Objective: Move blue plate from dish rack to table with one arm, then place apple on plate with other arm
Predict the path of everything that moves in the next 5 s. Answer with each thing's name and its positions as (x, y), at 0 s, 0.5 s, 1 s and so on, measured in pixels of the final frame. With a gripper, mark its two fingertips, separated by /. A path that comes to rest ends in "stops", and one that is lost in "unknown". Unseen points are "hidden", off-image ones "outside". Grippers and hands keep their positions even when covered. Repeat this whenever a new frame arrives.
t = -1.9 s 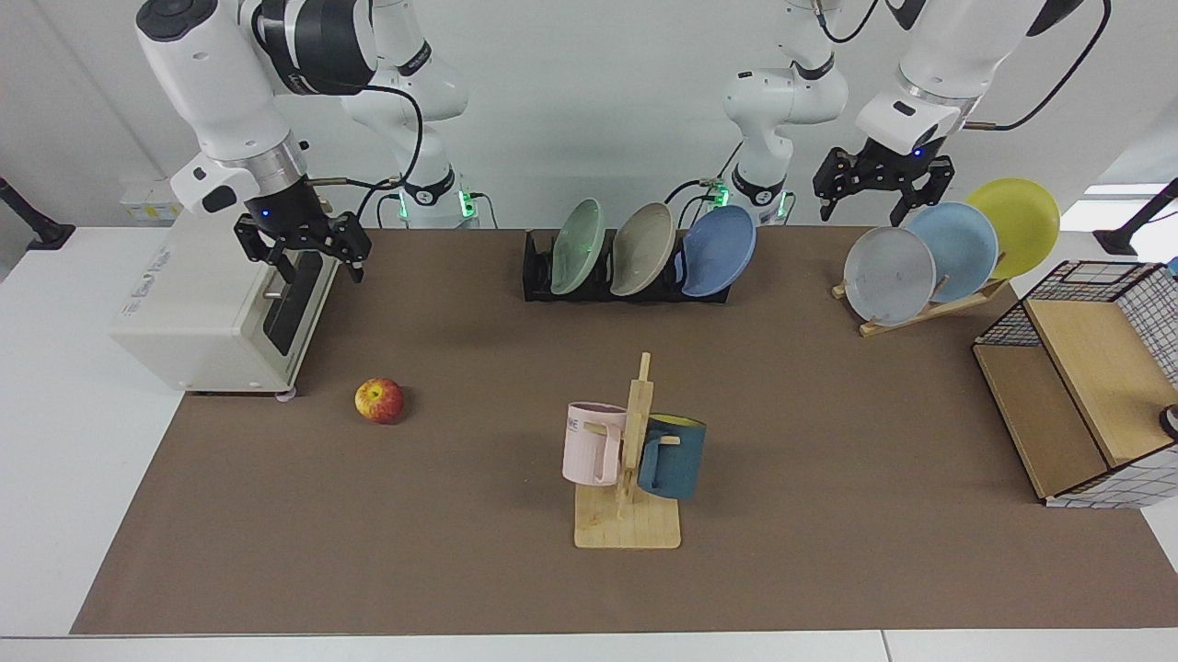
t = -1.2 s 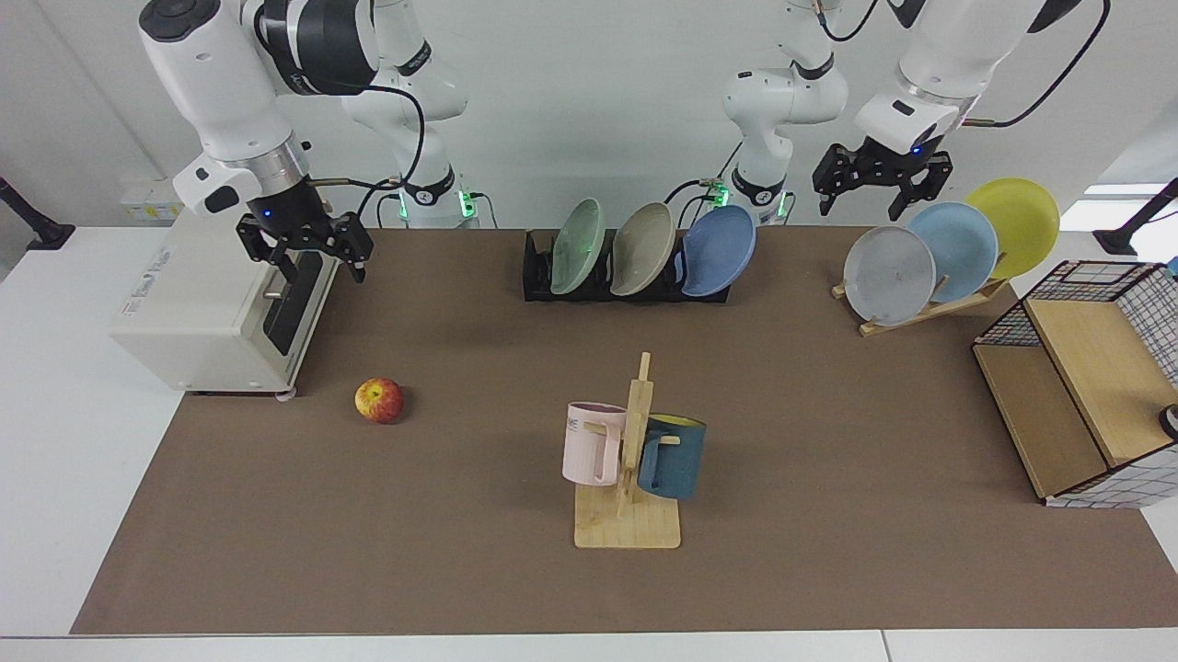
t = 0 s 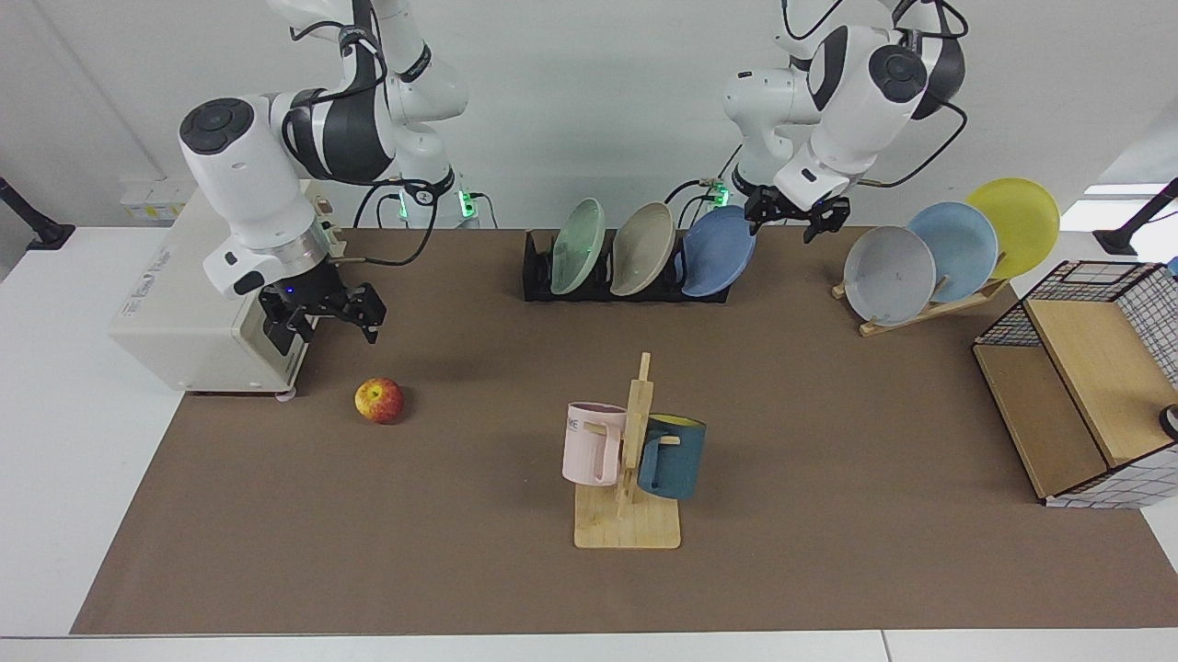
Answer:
blue plate: (716, 250) (716, 250) (713, 249) (716, 247) (728, 245) (754, 257) (745, 297) (726, 346) (690, 360) (651, 360) (628, 367)
red-yellow apple: (379, 399) (379, 399) (379, 399) (379, 399) (379, 401) (379, 401) (381, 401) (380, 399) (375, 387) (374, 369) (382, 363)
left gripper: (304, 346)/(372, 342) (320, 372)/(384, 372) (333, 394)/(395, 394) (343, 404)/(401, 404) (352, 410)/(404, 410) (355, 412)/(406, 412) (357, 411)/(407, 411) (356, 410)/(405, 410) (351, 398)/(403, 398) (348, 380)/(403, 380) (356, 374)/(411, 374)
right gripper: (753, 232)/(808, 241) (726, 235)/(771, 243) (728, 234)/(750, 238) (732, 231)/(743, 233) (746, 224)/(755, 227) (775, 235)/(784, 238) (768, 276)/(775, 282) (748, 326)/(752, 333) (712, 341)/(718, 348) (675, 342)/(679, 349) (658, 342)/(676, 354)

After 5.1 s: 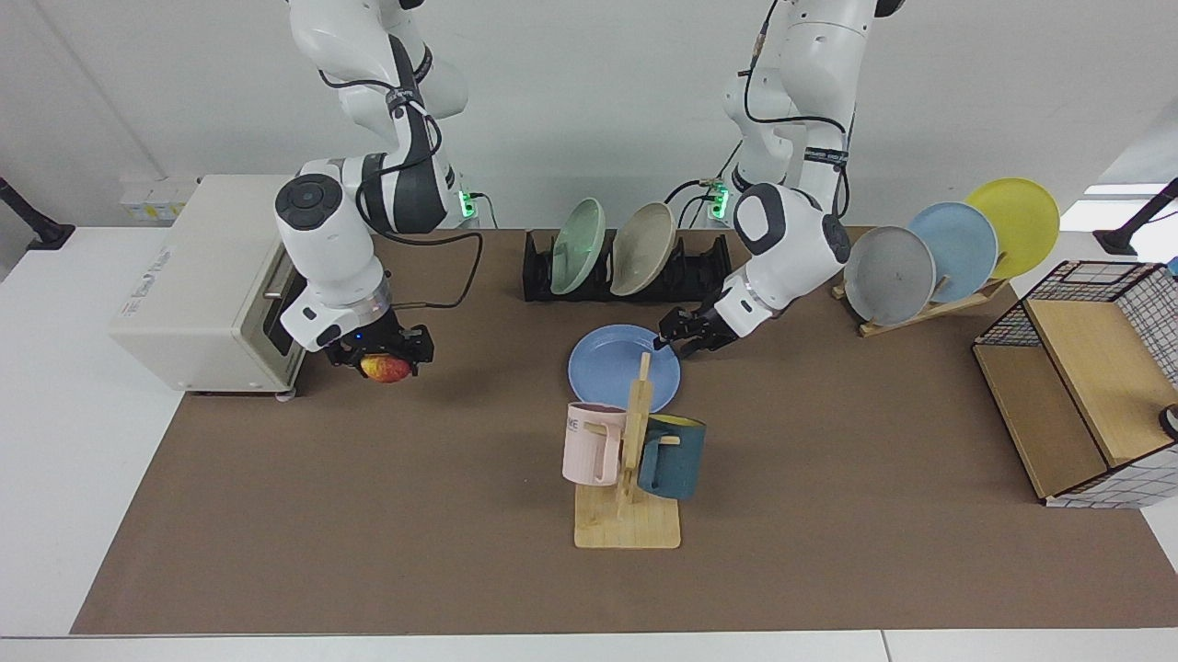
red-yellow apple: (385, 362) (406, 359) (460, 346) (526, 327) (576, 327) (615, 343) (622, 357) stops
left gripper: (359, 373)/(414, 373) (382, 372)/(434, 372) (436, 359)/(488, 359) (502, 339)/(552, 340) (552, 336)/(600, 340) (591, 350)/(639, 354) (600, 362)/(646, 366) (598, 360)/(643, 364) (599, 352)/(650, 360) (580, 332)/(638, 339) (488, 328)/(549, 330)
right gripper: (655, 342)/(679, 355) (677, 342)/(711, 350) (766, 283)/(823, 291) (806, 244)/(875, 250) (815, 243)/(885, 246) stops

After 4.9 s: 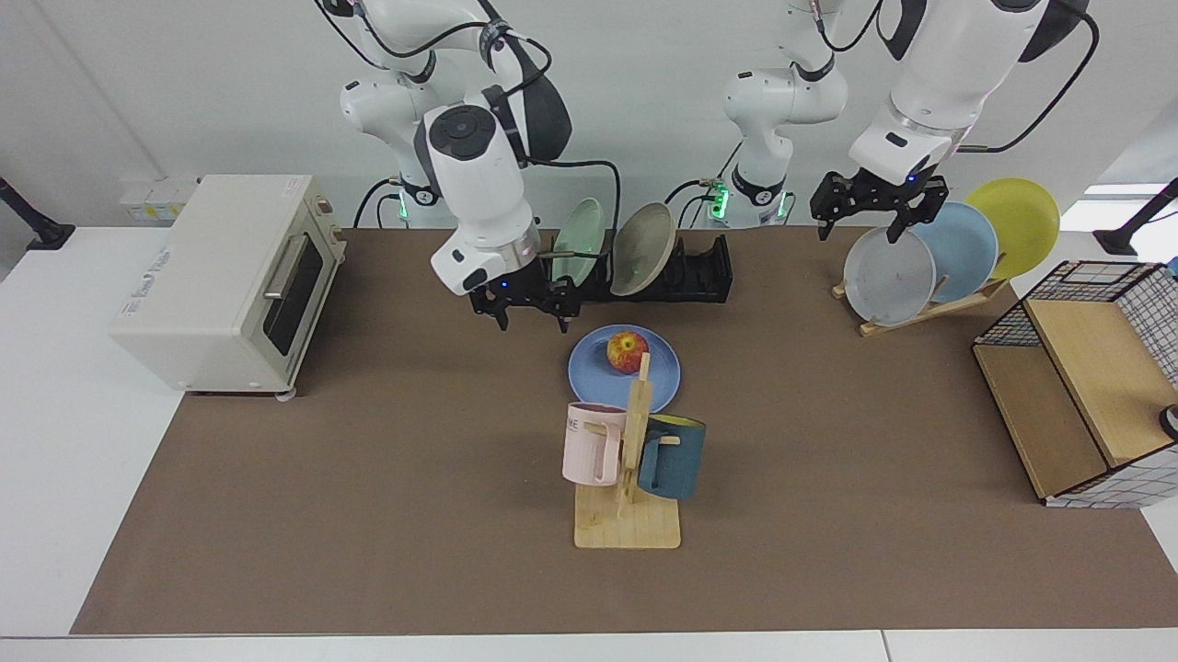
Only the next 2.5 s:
left gripper: (503, 329)/(563, 333) (397, 314)/(463, 309) (330, 297)/(397, 290) (293, 285)/(363, 280) (278, 279)/(348, 278) (283, 276)/(355, 274)

